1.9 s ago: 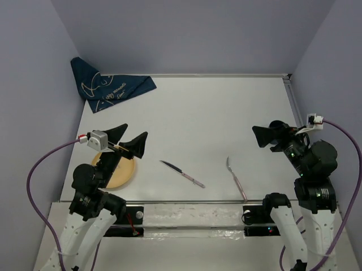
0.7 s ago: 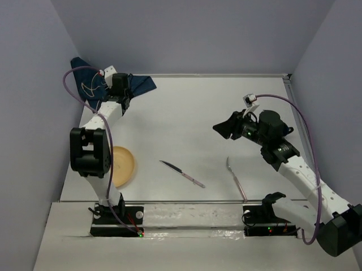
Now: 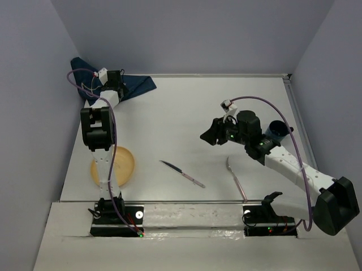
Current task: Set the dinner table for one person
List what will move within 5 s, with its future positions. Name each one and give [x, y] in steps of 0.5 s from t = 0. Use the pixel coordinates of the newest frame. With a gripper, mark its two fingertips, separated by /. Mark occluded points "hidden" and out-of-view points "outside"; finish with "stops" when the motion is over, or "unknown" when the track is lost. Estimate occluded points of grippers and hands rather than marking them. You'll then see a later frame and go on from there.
dark blue cloth placemat: [107, 88] [114, 87] [151, 98] [181, 108] [181, 108] [179, 108] [181, 107] [195, 102] [202, 103] [204, 106] [204, 106]
robot's left gripper: [115, 99]/[123, 92] [124, 94]/[124, 94] [163, 94]/[163, 94] [175, 82]/[175, 82] [179, 83]/[179, 83] [181, 83]/[181, 83] [179, 81]/[179, 81] [167, 76]/[167, 76] [150, 72]/[162, 66] [150, 111]/[158, 107] [150, 122]/[157, 118]
robot's right gripper: [200, 136]/[205, 134] [198, 137]/[204, 135] [201, 132]/[212, 128] [213, 128]/[228, 127] [211, 125]/[226, 125] [205, 116]/[219, 116] [210, 113]/[210, 113] [226, 92]/[226, 92] [233, 91]/[233, 91] [229, 85]/[244, 88] [230, 120]/[235, 121]

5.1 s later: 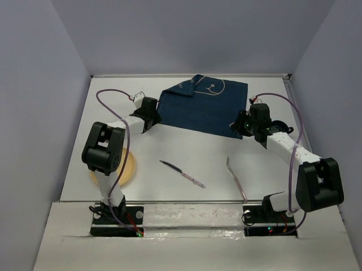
dark blue cloth placemat: [204, 106] [204, 106] [204, 107] [202, 108] [200, 97] [202, 93] [194, 80] [193, 82] [188, 113] [188, 120] [188, 123]
robot's left gripper: [150, 122]/[157, 118] [154, 119]/[155, 119] [154, 119]/[154, 119] [154, 122]/[154, 122] [146, 83]/[146, 83] [134, 63]/[134, 63] [134, 41]/[134, 41] [139, 92]/[139, 92] [144, 131]/[144, 131] [142, 139]/[142, 139] [138, 143]/[145, 138]
robot's right gripper: [230, 127]/[236, 129] [231, 127]/[242, 130] [233, 136]/[244, 139] [239, 134]/[239, 134] [258, 90]/[258, 90] [272, 68]/[272, 68] [253, 37]/[253, 37] [238, 92]/[238, 92] [230, 136]/[230, 136] [232, 141]/[232, 141] [227, 141]/[239, 146]

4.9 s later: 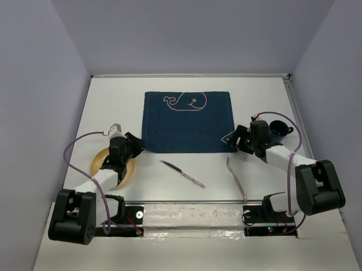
yellow plate: [113, 167] [113, 167] [113, 167] [113, 167] [115, 168] [175, 100] [186, 119] [187, 122] stops
robot's left gripper: [140, 144]/[144, 141] [125, 113]/[136, 109] [97, 117]/[118, 114] [96, 130]/[117, 126] [93, 131]/[114, 126] [94, 130]/[115, 125] [97, 129]/[118, 125] [97, 129]/[118, 125] [107, 129]/[127, 128] [120, 131]/[140, 135] [121, 132]/[140, 137]
robot's right gripper: [227, 143]/[238, 147] [220, 128]/[234, 130] [152, 150]/[164, 147] [131, 164]/[139, 162] [135, 156]/[135, 156] [194, 103]/[194, 103] [205, 119]/[205, 119] [204, 123]/[206, 124] [213, 113]/[222, 115] [268, 122]/[277, 127] [270, 126]/[272, 127]

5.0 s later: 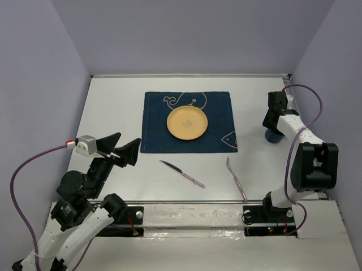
dark blue mug: [277, 132] [275, 125] [222, 93] [223, 97] stops
pink-handled knife: [183, 174] [183, 174] [183, 174] [183, 174] [183, 174] [183, 174] [183, 174] [183, 173] [179, 172] [198, 114] [211, 118]
robot's left gripper: [121, 132]/[140, 137] [120, 132]/[139, 137] [119, 131]/[139, 135] [119, 131]/[138, 134] [118, 131]/[138, 134] [117, 130]/[137, 133] stops
robot's right gripper: [270, 126]/[272, 127] [269, 118]/[269, 118] [217, 90]/[217, 90] [216, 93]/[216, 93] [216, 95]/[216, 95] [210, 94]/[221, 91] [180, 172]/[187, 164] [186, 180]/[192, 174] [185, 176]/[185, 176] [199, 122]/[199, 122] [212, 122]/[212, 122]

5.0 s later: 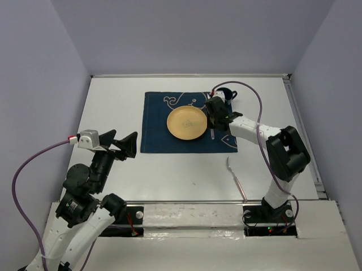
pink-handled fork: [236, 179] [236, 179] [236, 179] [236, 179] [234, 179] [225, 181] [203, 152] [194, 145] [191, 144] [183, 137] [181, 138]
robot's left gripper: [116, 129]/[136, 131] [116, 129]/[136, 131] [116, 129]/[137, 131] [128, 129]/[147, 132] [150, 135]/[165, 141] [165, 151]/[176, 155] [180, 163]/[191, 167] [183, 155]/[194, 160] [191, 154]/[193, 154] [183, 146]/[185, 147] [180, 146]/[183, 146]
robot's right gripper: [212, 122]/[212, 122] [216, 125]/[216, 125] [211, 122]/[220, 122] [224, 158]/[236, 160] [226, 170]/[237, 172] [223, 168]/[223, 168] [202, 138]/[202, 138] [192, 131]/[192, 131] [189, 131]/[189, 131] [185, 131]/[195, 129] [174, 136]/[187, 133]

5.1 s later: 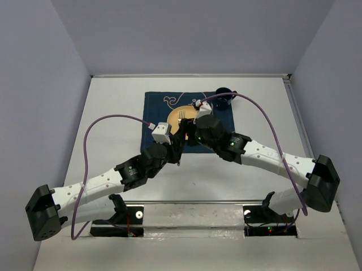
pink-handled fork: [180, 138] [178, 138] [194, 127] [186, 128] [187, 136] [188, 138] [181, 134] [168, 112] [155, 117] [159, 117] [158, 119]
robot's left gripper: [180, 146]/[182, 146] [179, 146]/[181, 147] [175, 143]/[186, 147] [184, 144]/[190, 151] [188, 146]/[190, 152] [191, 149]/[191, 150] [185, 144]/[186, 146] [169, 124]/[171, 124] [154, 122]/[156, 122] [157, 123]/[159, 124] [157, 126]/[159, 127]
robot's right gripper: [174, 135]/[186, 133] [177, 133]/[177, 133] [188, 124]/[189, 124] [179, 125]/[179, 125] [179, 133]/[178, 132] [180, 135]/[180, 135] [181, 138]/[176, 134] [191, 133]/[198, 127] [209, 144]/[222, 140] [210, 146]/[224, 143] [210, 146]/[224, 143]

